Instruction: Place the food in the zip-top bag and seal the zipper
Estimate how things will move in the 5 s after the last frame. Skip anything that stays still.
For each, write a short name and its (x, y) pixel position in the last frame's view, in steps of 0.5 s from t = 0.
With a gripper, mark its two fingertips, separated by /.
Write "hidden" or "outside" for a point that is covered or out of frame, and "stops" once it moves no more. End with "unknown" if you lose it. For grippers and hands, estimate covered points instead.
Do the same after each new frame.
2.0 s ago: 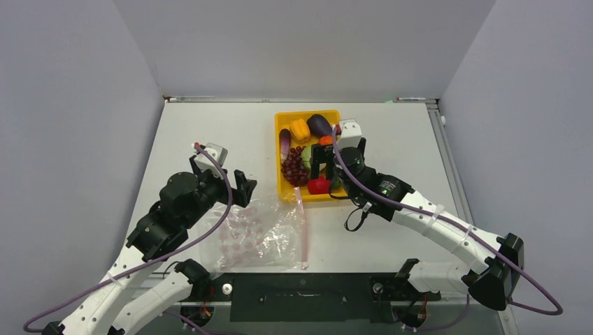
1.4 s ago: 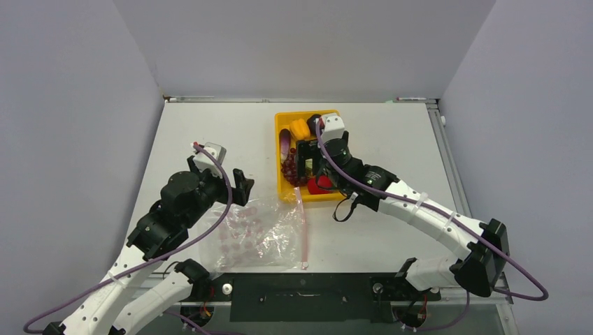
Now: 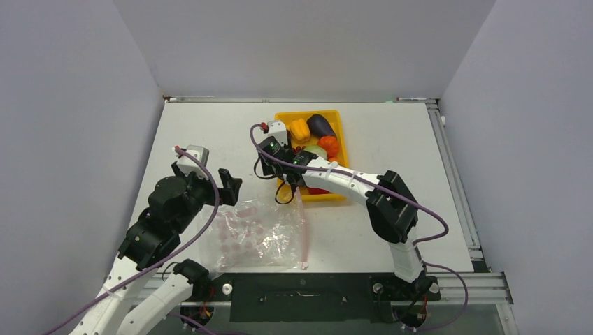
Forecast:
yellow plastic tray: (311, 155) (311, 155) (311, 155) (312, 154) (330, 155) (346, 163) (358, 172) (364, 177) stops
green cabbage: (314, 157) (314, 157) (314, 157) (315, 156) (334, 157) (350, 164) (361, 174) (366, 180) stops
robot's right gripper: (268, 165)/(281, 162) (274, 169)/(285, 166) (275, 172)/(284, 170) (279, 171)/(283, 170) (300, 170)/(304, 170) (313, 178)/(318, 178) (324, 188)/(328, 188) (326, 190)/(333, 190) (319, 182)/(335, 182) (307, 203)/(322, 199) (300, 214)/(313, 211)

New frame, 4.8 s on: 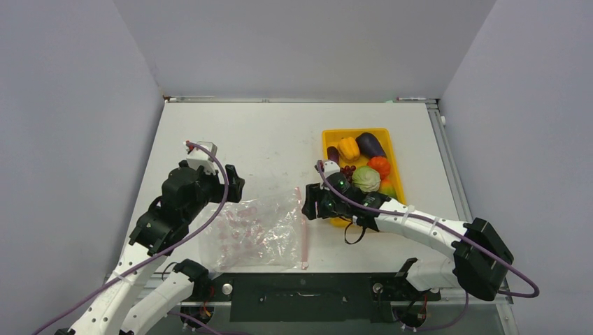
clear zip-top bag: (256, 232) (256, 232) (256, 232) (256, 232) (256, 232) (256, 232) (255, 232) (253, 228) (253, 216) (264, 195) (274, 182)
robot's left gripper: (214, 176)/(243, 180) (214, 176)/(243, 180) (214, 176)/(243, 180) (214, 176)/(244, 180) (214, 176)/(244, 180) (214, 176)/(244, 180) (215, 176)/(244, 180) (226, 182)/(253, 187) (237, 184)/(262, 191) (237, 188)/(262, 193) (235, 181)/(260, 187)
robot's right gripper: (303, 211)/(317, 207) (298, 217)/(310, 214) (299, 229)/(310, 226) (297, 237)/(306, 233) (297, 240)/(304, 237) (296, 244)/(302, 241) (296, 245)/(298, 244) (294, 239)/(296, 239) (287, 233)/(289, 232) (282, 216)/(284, 215) (279, 208)/(280, 206)

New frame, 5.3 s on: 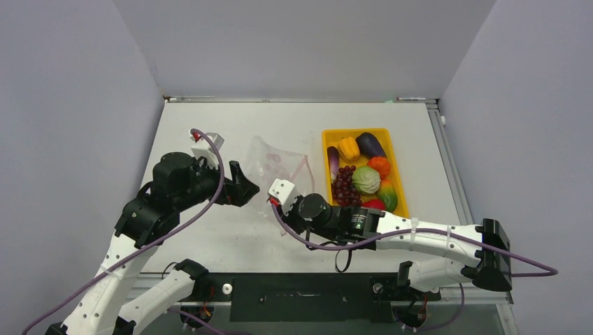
clear zip-top bag: (275, 180) (254, 185) (248, 188) (247, 191) (247, 192) (245, 193) (243, 194) (241, 195) (241, 195) (246, 190) (251, 184)
robot's left gripper: (233, 182)/(259, 188) (238, 184)/(262, 190) (245, 189)/(269, 194) (251, 195)/(277, 201) (253, 197)/(272, 200) (262, 198)/(264, 198) (263, 198)/(264, 198) (262, 196)/(263, 196) (262, 195)/(263, 196) (262, 193)/(263, 193) (246, 185)/(248, 186)
robot's right gripper: (278, 213)/(279, 211) (275, 223)/(276, 220) (273, 223)/(274, 220) (271, 220)/(272, 217) (268, 218)/(270, 215) (266, 218)/(267, 215) (265, 221)/(273, 208) (274, 207)/(291, 192) (276, 193)/(296, 182) (276, 194)/(284, 190) (277, 184)/(279, 183)

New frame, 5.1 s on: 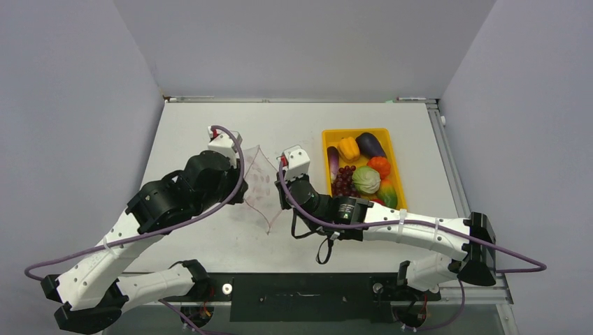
clear zip-top bag: (252, 183) (254, 182) (255, 182) (255, 181) (254, 181) (243, 174) (241, 170) (243, 171) (244, 176) (243, 182) (245, 184)
robot's left gripper: (244, 184)/(247, 185) (231, 183)/(241, 185) (234, 187)/(245, 189) (238, 191)/(249, 192) (243, 190)/(245, 190) (227, 176)/(229, 176) (225, 174)/(227, 175) (235, 174)/(236, 174) (241, 171)/(242, 172) (243, 175)/(245, 175) (249, 180)/(250, 180)
robot's right gripper: (276, 183)/(279, 182) (271, 181)/(274, 180) (270, 179)/(273, 178) (269, 179)/(272, 178) (269, 177)/(271, 177) (280, 172)/(282, 172) (280, 173)/(282, 172) (280, 176)/(283, 176) (279, 177)/(290, 175) (282, 169)/(301, 164) (315, 164)/(344, 160)

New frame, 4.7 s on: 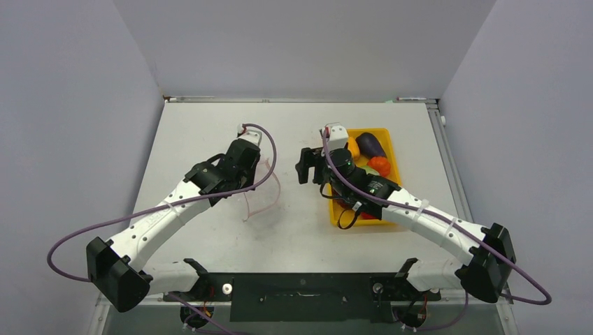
green cabbage: (366, 180) hidden hidden (366, 181) (366, 181) (365, 181) (355, 179) (337, 177) (318, 175) (290, 188) (275, 192)
robot's right gripper: (297, 165)/(322, 160) (330, 164)/(359, 162) (354, 170)/(382, 172) (361, 176)/(387, 180) (354, 174)/(380, 179) (358, 175)/(374, 178) (364, 176)/(373, 177) (355, 163)/(365, 164) (321, 171)/(330, 169) (290, 185)/(298, 181) (275, 189)/(283, 185)

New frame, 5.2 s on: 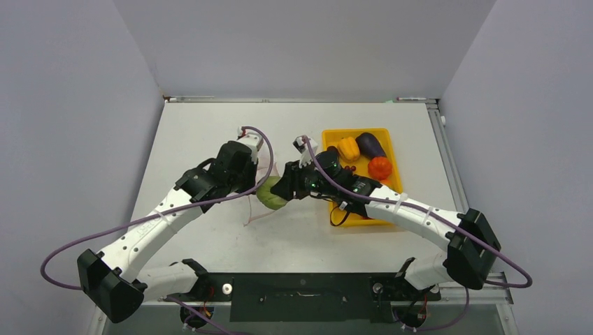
robot's right gripper: (272, 190)/(281, 186) (265, 188)/(275, 184) (258, 186)/(279, 178) (257, 177)/(282, 167) (289, 162)/(317, 155) (332, 153)/(365, 151) (353, 155)/(383, 158) (366, 161)/(393, 166) stops

